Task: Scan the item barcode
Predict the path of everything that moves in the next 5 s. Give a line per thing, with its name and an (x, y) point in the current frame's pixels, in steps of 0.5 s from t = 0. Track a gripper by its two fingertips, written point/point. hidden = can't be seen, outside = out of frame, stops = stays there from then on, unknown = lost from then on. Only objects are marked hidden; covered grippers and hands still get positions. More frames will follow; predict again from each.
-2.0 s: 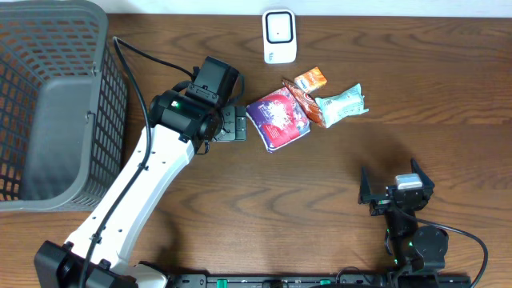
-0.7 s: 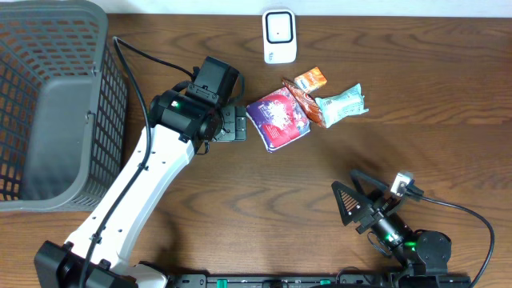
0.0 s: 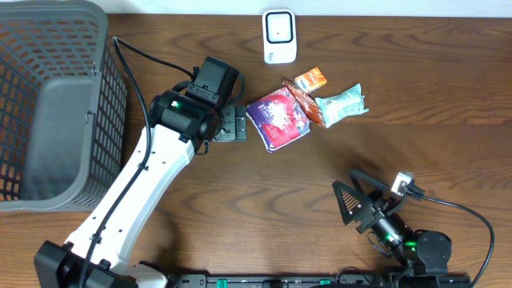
purple and red packet: (278, 119) (278, 119) (278, 119) (278, 119) (278, 119) (278, 119) (278, 119) (277, 119) (279, 121) (290, 115) (297, 112)
right gripper: (334, 182)/(353, 170) (358, 164)/(386, 151) (350, 134)/(358, 132) (346, 114)/(348, 106) (346, 93)/(346, 86) (319, 102)/(321, 95) (295, 111)/(299, 105) (289, 119)/(292, 114) (294, 123)/(296, 118) (309, 112)/(311, 108) (315, 107)/(317, 103)

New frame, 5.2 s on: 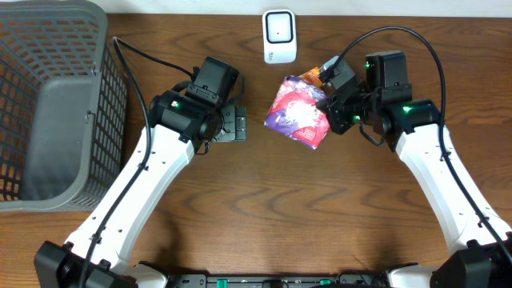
purple and red packet: (298, 112) (328, 99) (315, 45) (294, 36) (331, 27) (433, 88) (456, 104) (457, 104) (465, 104) (470, 104) (470, 104)
right gripper: (317, 106)/(318, 102) (342, 109)/(342, 101) (327, 72)/(330, 62) (305, 56)/(306, 49) (345, 44)/(345, 38) (453, 88)/(453, 82) (455, 117)/(450, 96) (434, 119)/(425, 100) (439, 128)/(428, 111) (405, 132)/(386, 110) (352, 139)/(323, 118)

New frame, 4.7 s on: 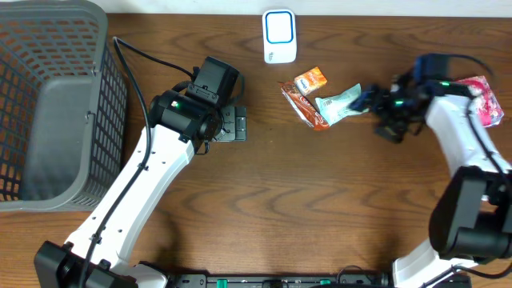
mint green packet: (342, 105) (342, 105) (342, 105) (343, 106) (344, 107) (367, 112) (387, 121) (360, 130) (360, 130) (357, 127) (348, 120)
right gripper: (376, 130)/(352, 105) (337, 144)/(304, 126) (340, 121)/(325, 107) (341, 116)/(329, 105) (342, 111)/(334, 102) (358, 117)/(355, 108) (371, 129)/(373, 119) (336, 123)/(346, 115) (319, 119)/(343, 115) (318, 129)/(340, 124) (322, 123)/(335, 117)

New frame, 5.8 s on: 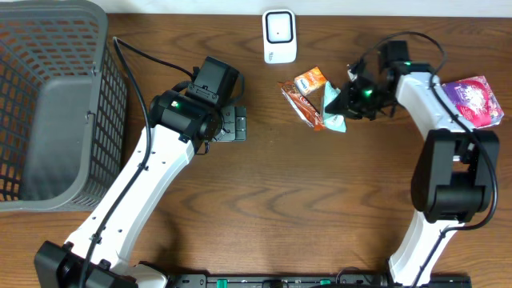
mint green packet: (334, 108) (342, 130) (360, 134) (367, 137) (367, 137) (365, 136) (359, 133) (359, 132) (360, 134) stops
right gripper: (328, 112)/(326, 107) (340, 130)/(338, 125) (370, 126)/(362, 118) (354, 117)/(386, 120) (356, 119)/(388, 126) (382, 131)/(373, 122) (362, 135)/(359, 130) (358, 136)/(357, 131) (342, 144)/(348, 132) (334, 146)/(342, 130) (373, 96)/(378, 76)

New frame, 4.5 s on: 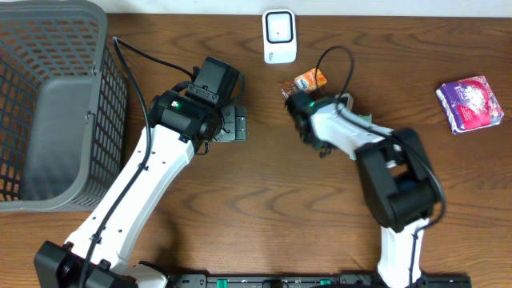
mint green packet: (363, 136) (363, 136) (350, 134) (338, 133) (316, 130) (307, 128) (307, 127) (322, 128) (349, 130) (349, 133) (344, 126)
red-brown snack bar: (304, 105) (304, 105) (304, 105) (303, 105) (293, 102) (288, 101) stops
right gripper: (334, 146)/(342, 130) (373, 96)/(378, 76) (360, 120)/(364, 107) (345, 139)/(348, 131) (310, 136)/(312, 113) (300, 124)/(303, 104) (291, 131)/(296, 110) (308, 134)/(314, 116) (342, 134)/(349, 122) (347, 113)/(353, 93) (346, 98)/(350, 75)

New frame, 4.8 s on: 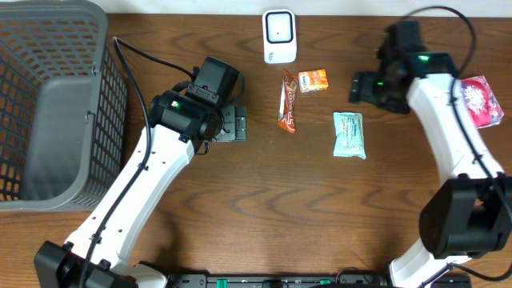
mint green packet: (349, 135) (337, 113) (325, 91) (303, 40) (283, 23) (363, 33) (435, 69) (473, 94) stops
small orange packet: (313, 81) (313, 81) (313, 81) (313, 81) (313, 81) (313, 81) (313, 81) (313, 81) (313, 81) (314, 95) (315, 108)
right gripper: (350, 101)/(356, 75) (339, 94)/(342, 76) (328, 87)/(328, 76) (308, 48)/(306, 38) (286, 34)/(285, 24) (365, 38)/(364, 28) (435, 64)/(422, 48) (426, 67)/(418, 48) (337, 58)/(345, 37) (307, 79)/(321, 73) (308, 89)/(316, 76)

